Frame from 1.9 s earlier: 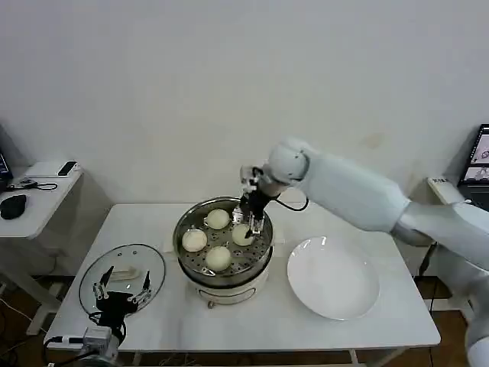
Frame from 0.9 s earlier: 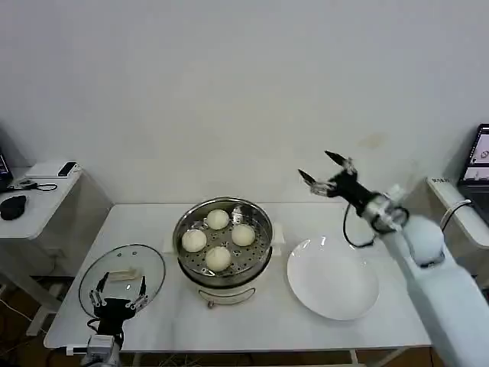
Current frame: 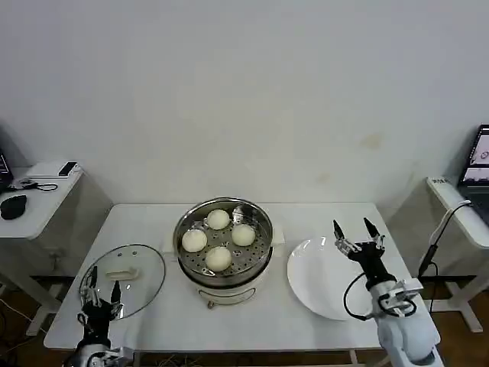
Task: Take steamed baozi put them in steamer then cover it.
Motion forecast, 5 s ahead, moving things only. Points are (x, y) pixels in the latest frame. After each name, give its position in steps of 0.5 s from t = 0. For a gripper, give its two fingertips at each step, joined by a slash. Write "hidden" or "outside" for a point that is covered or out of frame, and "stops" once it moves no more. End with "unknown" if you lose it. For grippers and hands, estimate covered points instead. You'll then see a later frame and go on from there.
glass lid with cream handle: (122, 281) (122, 281) (122, 281) (122, 281) (122, 280) (122, 280) (123, 281) (123, 282) (118, 274) (104, 254) (102, 238)
robot's left gripper: (102, 267)/(122, 280) (112, 267)/(121, 281) (111, 261)/(118, 276) (113, 254)/(119, 271) (118, 249)/(125, 265) (115, 248)/(124, 263) (120, 254)/(121, 255) (125, 260)/(125, 260) (118, 255)/(118, 255) (97, 238)/(97, 238) (102, 208)/(102, 208)
robot's right gripper: (339, 217)/(365, 215) (346, 220)/(373, 220) (354, 223)/(382, 224) (360, 224)/(388, 226) (364, 228)/(391, 230) (365, 230)/(393, 232) (365, 231)/(393, 233) (365, 231)/(393, 233) (365, 227)/(392, 229) (366, 221)/(393, 223) (368, 222)/(396, 224)

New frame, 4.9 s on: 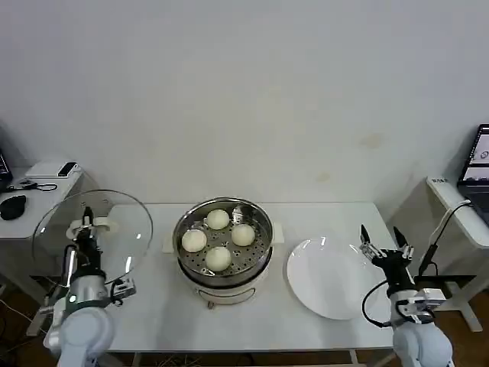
glass lid with cream handle: (92, 239) (140, 236) (187, 234) (211, 234) (218, 234) (222, 236) stops
robot's left gripper: (94, 211)/(94, 211) (155, 206)/(155, 206) (199, 205)/(199, 205) (218, 205)/(218, 205) (224, 206)/(224, 206) (226, 209)/(226, 209) (227, 208)/(227, 214) (224, 204)/(228, 224) (223, 207)/(229, 228) (217, 208)/(224, 229) (193, 204)/(206, 226)
robot's right gripper: (367, 222)/(395, 224) (371, 227)/(400, 229) (367, 230)/(395, 232) (366, 231)/(394, 233) (365, 231)/(393, 233) stops

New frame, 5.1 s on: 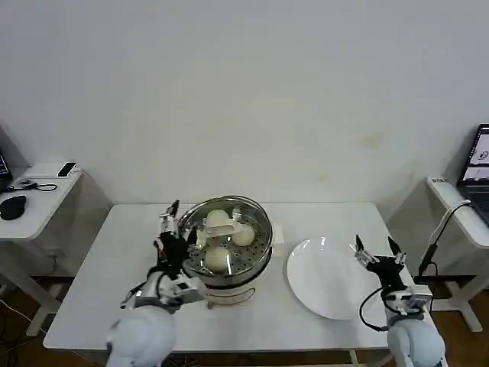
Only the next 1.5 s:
robot's left gripper: (185, 203)/(200, 225) (145, 213)/(172, 229) (121, 248)/(152, 257) (117, 260)/(148, 267)
robot's right gripper: (361, 232)/(388, 234) (352, 236)/(379, 238) (338, 242)/(364, 242) (336, 247)/(362, 248)

